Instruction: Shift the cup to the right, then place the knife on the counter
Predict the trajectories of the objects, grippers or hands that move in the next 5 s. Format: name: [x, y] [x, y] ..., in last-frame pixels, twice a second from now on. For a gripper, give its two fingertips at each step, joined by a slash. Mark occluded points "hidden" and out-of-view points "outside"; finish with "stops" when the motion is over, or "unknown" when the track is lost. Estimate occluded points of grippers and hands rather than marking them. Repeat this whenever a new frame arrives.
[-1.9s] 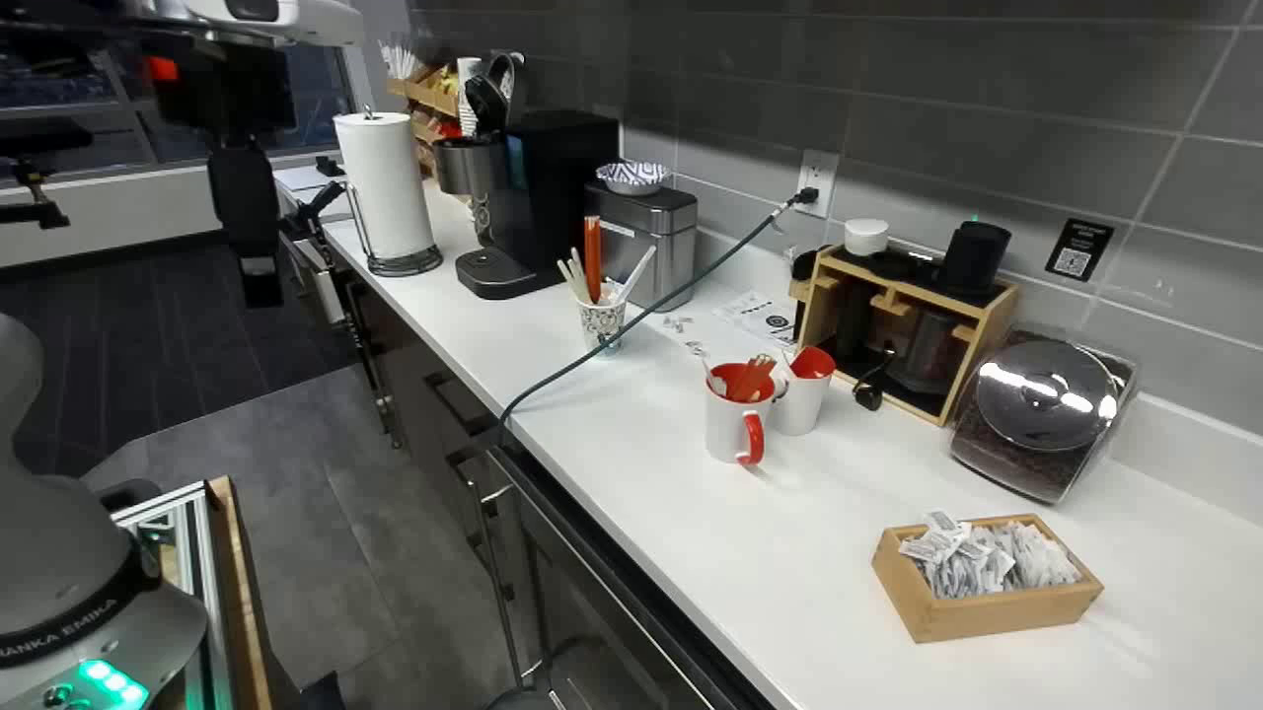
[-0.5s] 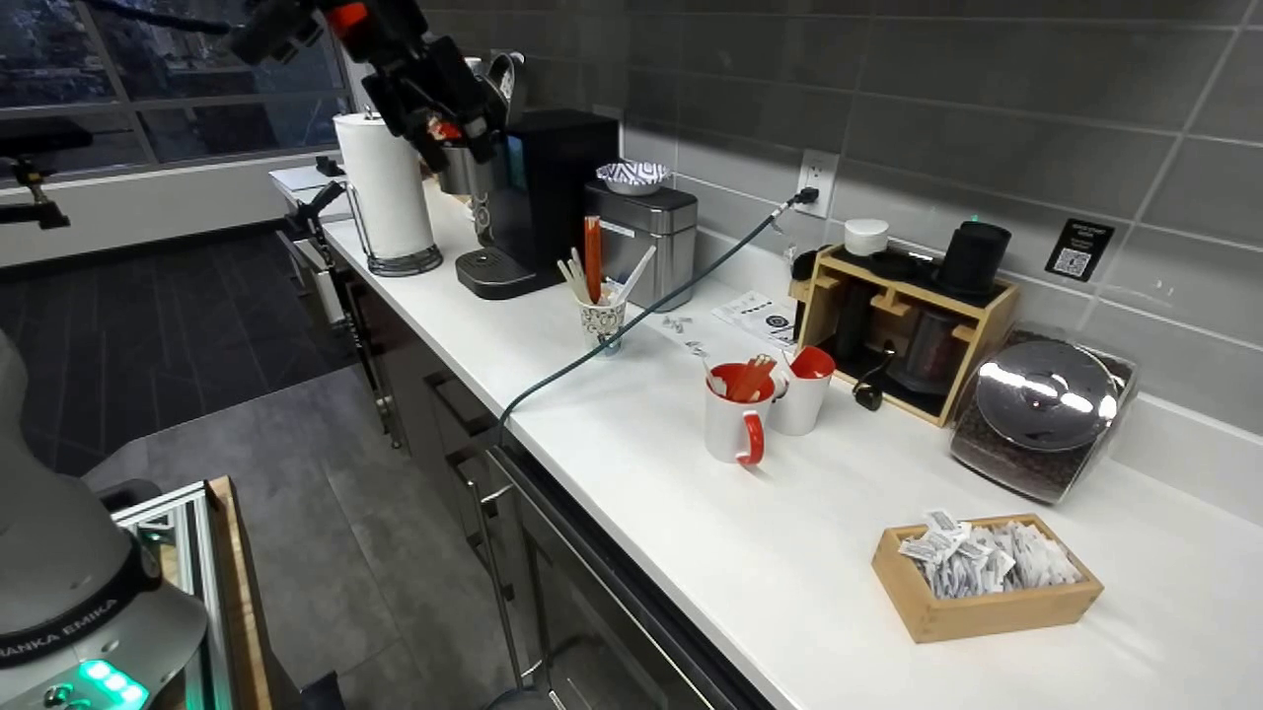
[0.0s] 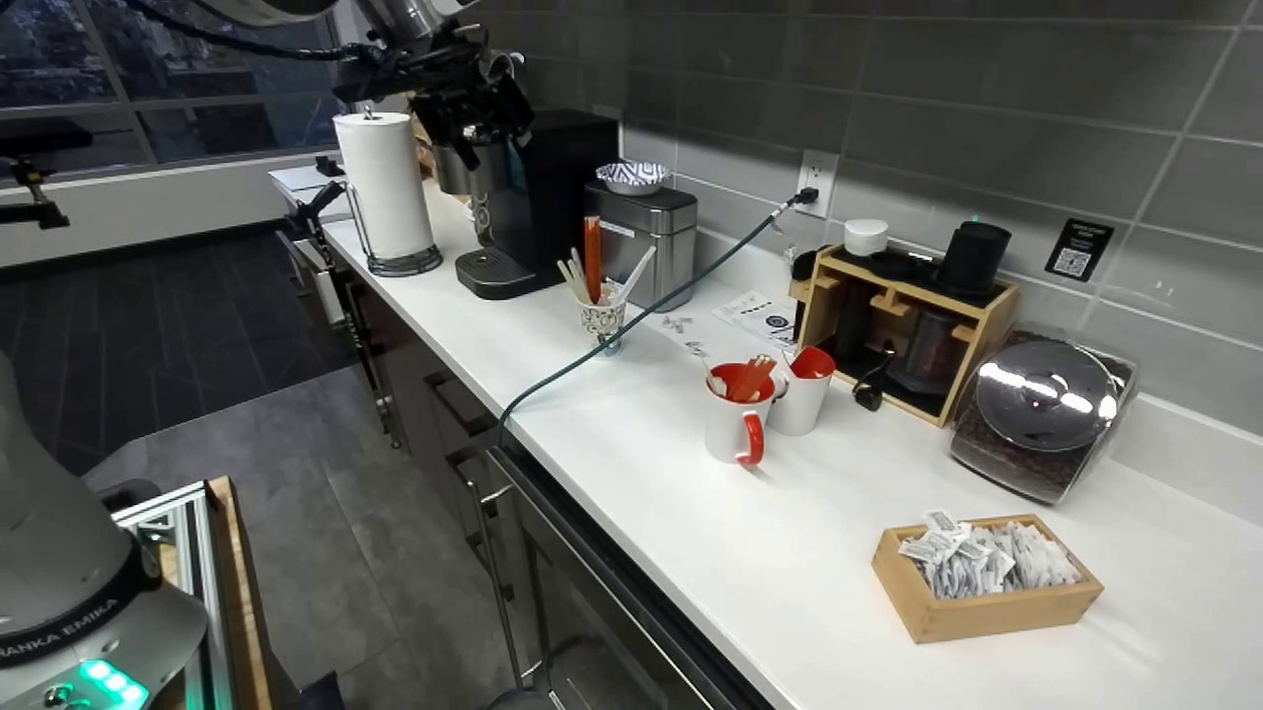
patterned paper cup: [602, 323] [602, 323] [602, 323] [602, 323] [602, 323] [602, 323] [602, 323] [603, 323] [602, 322] [599, 316] [596, 277]
cream plastic knife: [586, 296] [586, 296] [586, 296] [586, 296] [586, 296] [586, 296] [586, 296] [590, 296] [591, 294] [590, 288] [585, 247]
gripper: [530, 162]/[479, 169] [535, 166]/[487, 169] [562, 256]/[527, 237] [566, 284]/[542, 255] [564, 305]/[552, 269] [570, 321]/[576, 285] [575, 325]/[595, 293] [582, 325]/[593, 309] [587, 318]/[590, 313] [589, 299]/[589, 298] [585, 256]/[586, 254]

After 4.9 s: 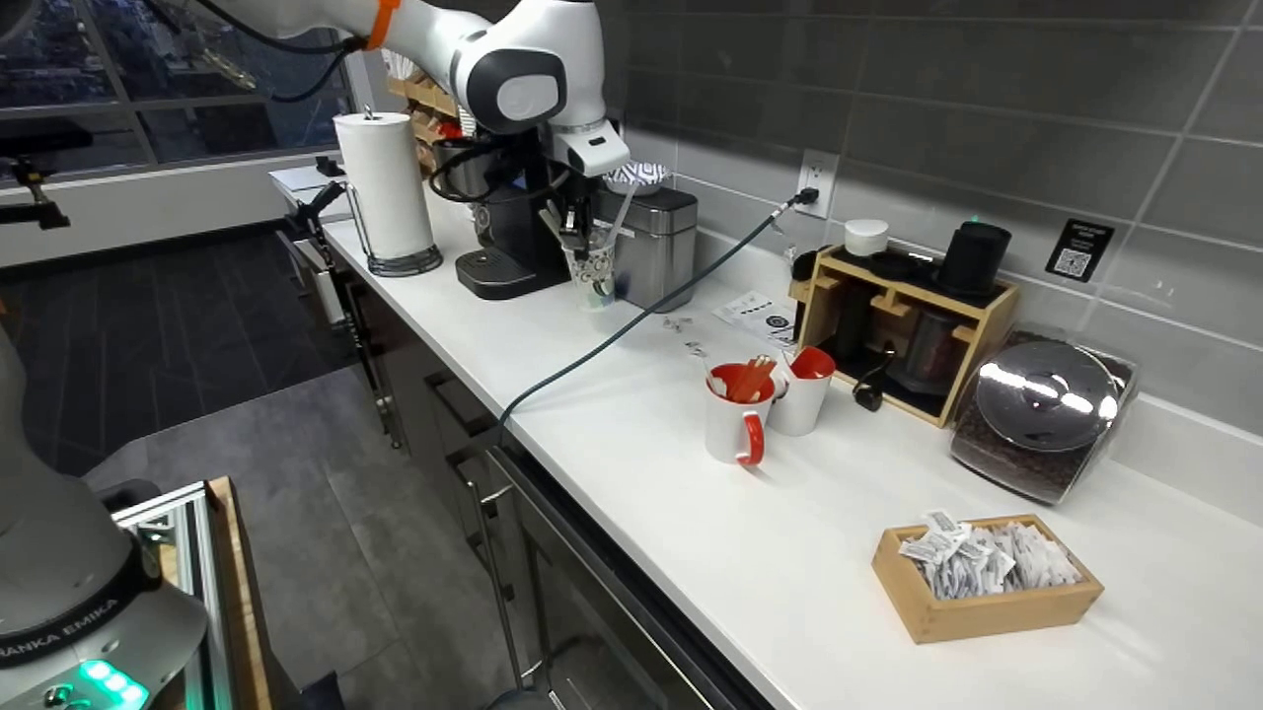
patterned paper cup: [592, 272] [618, 305] [642, 321] [670, 322] [691, 309] [698, 291] [711, 300] [723, 311] [726, 327] [728, 343] [728, 345]
cream plastic knife: [582, 243] [606, 272] [630, 287] [659, 287] [681, 275] [688, 259] [701, 269] [713, 280] [715, 297] [716, 316] [710, 321]
gripper: [583, 260]/[584, 258] [600, 286]/[601, 284] [617, 312]/[619, 311] [641, 309]/[643, 307] [674, 284]/[675, 282] [681, 277]/[683, 276] [701, 276]/[702, 274] [712, 298]/[713, 296] [720, 319]/[721, 318] [711, 326]/[723, 316] [699, 294]/[731, 265]

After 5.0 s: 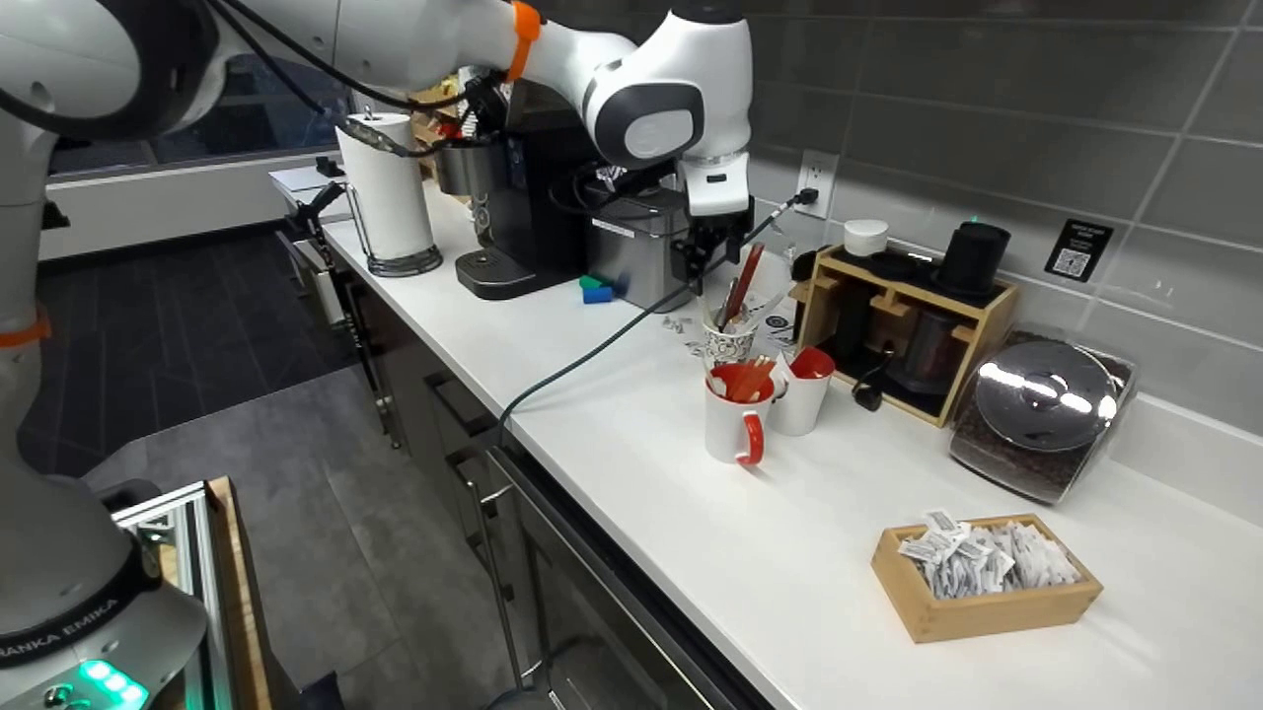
gripper: [699, 294]/[731, 265] [672, 279]/[697, 246] [674, 280]/[686, 253] [676, 279]/[687, 253] [682, 287]/[688, 270] [684, 289]/[687, 273] [686, 288]/[687, 284] [691, 282]/[691, 282] [681, 271]/[682, 261] [680, 271]/[681, 255] [697, 269]/[697, 246]

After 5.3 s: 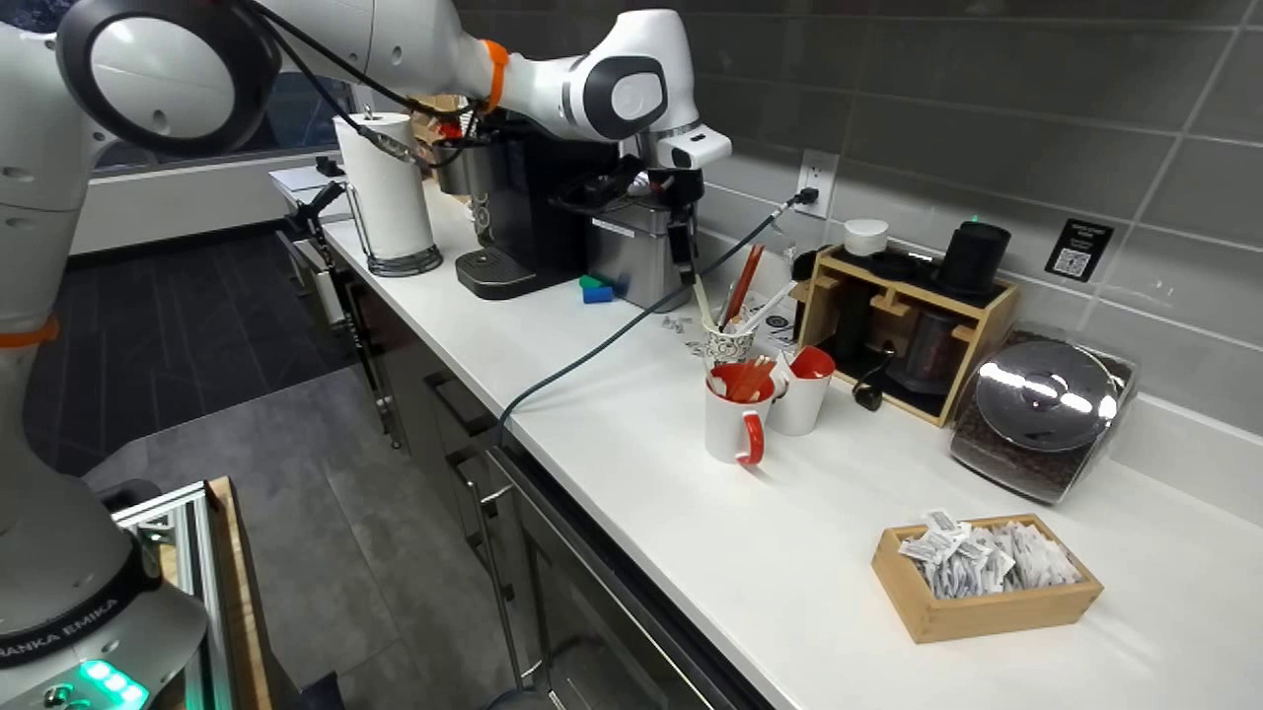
cream plastic knife: [710, 321] [710, 321] [710, 321] [716, 303] [722, 283] [715, 265] [669, 221] [606, 213] [573, 238] [564, 277] [555, 317]
gripper: [691, 283]/[693, 259] [691, 291]/[693, 278] [694, 294]/[696, 285] [699, 280]/[700, 278] [701, 257]/[702, 255] [696, 240]/[696, 237] [653, 197]/[652, 194] [590, 196]/[588, 193] [553, 239]/[552, 235] [537, 274]/[536, 270] [544, 267]/[543, 260]

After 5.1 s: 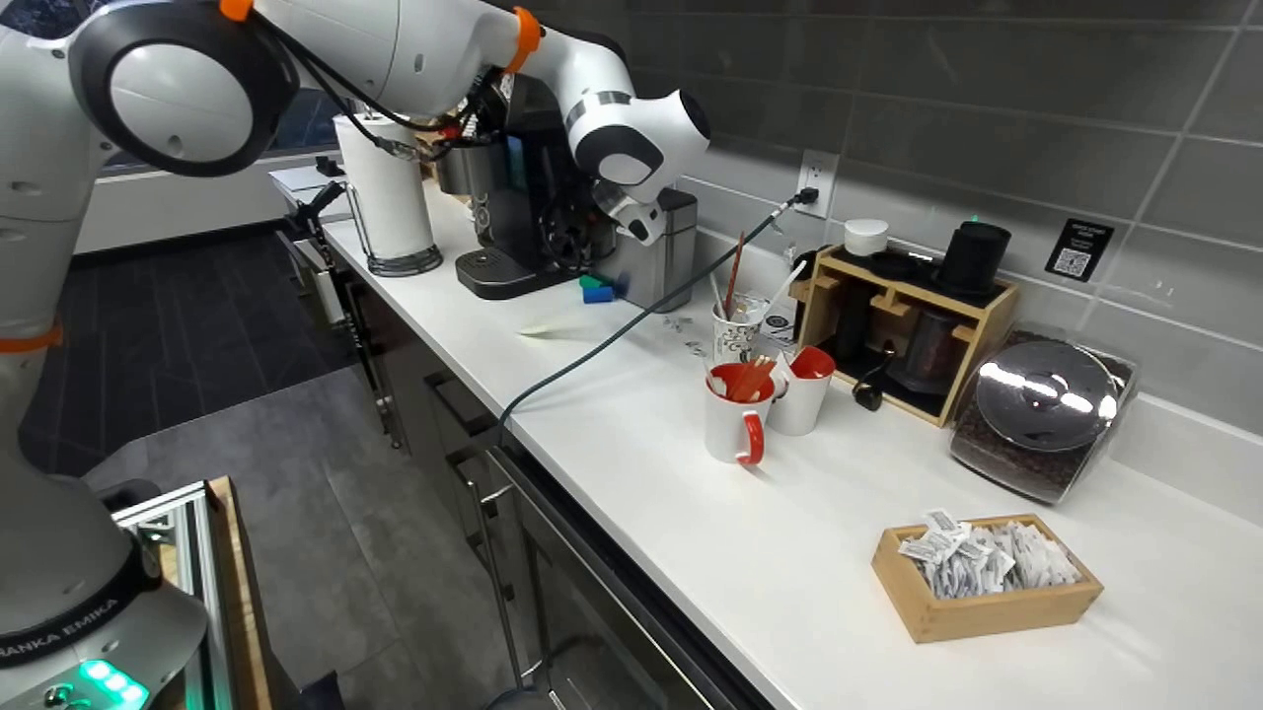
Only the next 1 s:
gripper: [549, 271]/[546, 257] [577, 282]/[571, 245] [606, 256]/[592, 222]

